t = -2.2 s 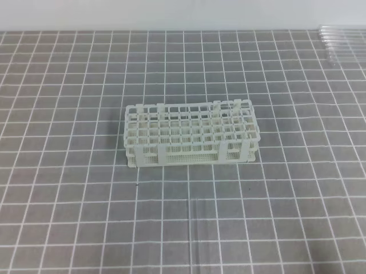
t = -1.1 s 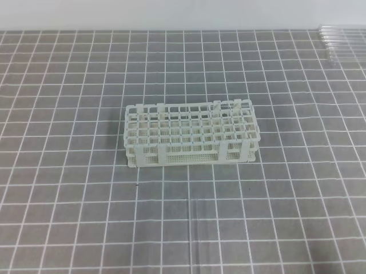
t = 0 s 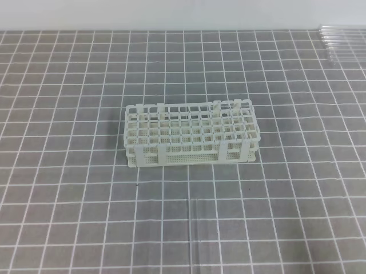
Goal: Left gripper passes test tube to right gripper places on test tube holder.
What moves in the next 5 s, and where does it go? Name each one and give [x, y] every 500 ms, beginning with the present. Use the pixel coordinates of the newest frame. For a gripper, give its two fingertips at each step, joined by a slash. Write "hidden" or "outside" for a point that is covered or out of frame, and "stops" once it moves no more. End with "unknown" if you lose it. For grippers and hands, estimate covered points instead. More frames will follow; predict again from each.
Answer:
left gripper: outside outside outside outside outside [207, 258]/[167, 245] [225, 264]/[180, 248] [226, 266]/[184, 250] [216, 263]/[181, 252] [215, 268]/[183, 259] [206, 269]/[188, 263]

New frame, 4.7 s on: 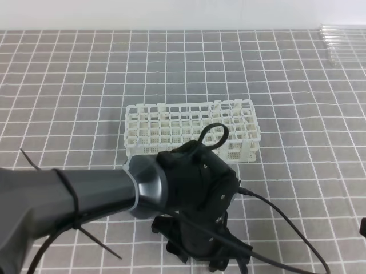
clear glass test tube: [194, 237] [197, 243] [201, 242] [166, 174] [133, 143] [102, 139] [119, 127] [150, 147] [153, 150] [159, 150] [165, 149]
left gripper: [215, 269]/[184, 260] [200, 269]/[190, 264] [201, 262]/[191, 256] [165, 206]/[155, 199] [137, 179]/[126, 172] [116, 172]/[103, 164] [133, 164]/[120, 156] [163, 179]/[151, 170] [166, 183]/[156, 174] [168, 185]/[158, 177] [168, 189]/[159, 177]
right gripper: outside outside outside [326, 195]/[328, 184] [277, 189]/[280, 179] [196, 178]/[200, 171] [181, 148]/[186, 138] [173, 147]/[185, 133] [137, 136]/[164, 115] [138, 133]/[158, 117] [139, 129]/[154, 117]

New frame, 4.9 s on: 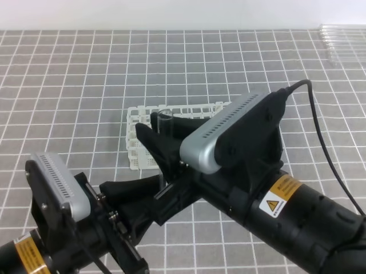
clear glass test tube: [164, 150] [167, 146] [174, 145] [183, 149] [183, 151] [183, 152] [182, 153] [169, 129] [152, 98] [136, 96] [131, 110]
left gripper: [169, 187]/[160, 179] [164, 195]/[156, 172] [129, 197]/[120, 172] [68, 203]/[58, 192] [51, 248]/[39, 237] [50, 249]/[39, 238] [49, 249]/[38, 239] [48, 250]/[38, 240] [48, 250]/[38, 241] [48, 251]/[38, 241] [45, 252]/[36, 244]
right gripper: [138, 130]/[154, 118] [141, 125]/[156, 115] [148, 126]/[162, 116] [156, 131]/[170, 121] [156, 134]/[169, 123] [156, 134]/[169, 124] [156, 134]/[169, 124] [144, 107]/[158, 98] [130, 73]/[143, 65] [115, 71]/[127, 64] [110, 87]/[122, 80]

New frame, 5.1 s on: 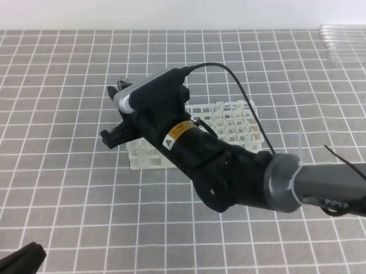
clear glass test tube: [131, 112] [128, 104] [130, 108] [132, 110] [133, 114] [133, 111] [133, 111] [134, 122] [134, 131] stops
right gripper: [110, 90]/[121, 83] [107, 77]/[118, 71] [109, 84]/[121, 78] [113, 87]/[124, 81] [114, 90]/[125, 84] [113, 87]/[124, 81] [114, 87]/[125, 81] [113, 93]/[131, 84] [118, 86]/[140, 74] [171, 81]/[190, 70] [302, 170]/[311, 156]

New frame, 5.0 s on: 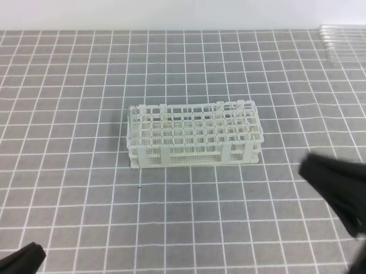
left gripper: [45, 253]/[35, 244] [43, 254]/[34, 245] [43, 255]/[34, 246] [43, 255]/[34, 246] [43, 255]/[34, 246] [43, 255]/[34, 246] [43, 255]/[34, 246] [42, 254]/[33, 245] [58, 262]/[50, 253] outside outside
right gripper: [302, 170]/[311, 156] [327, 187]/[337, 175] outside outside outside outside outside outside outside outside outside

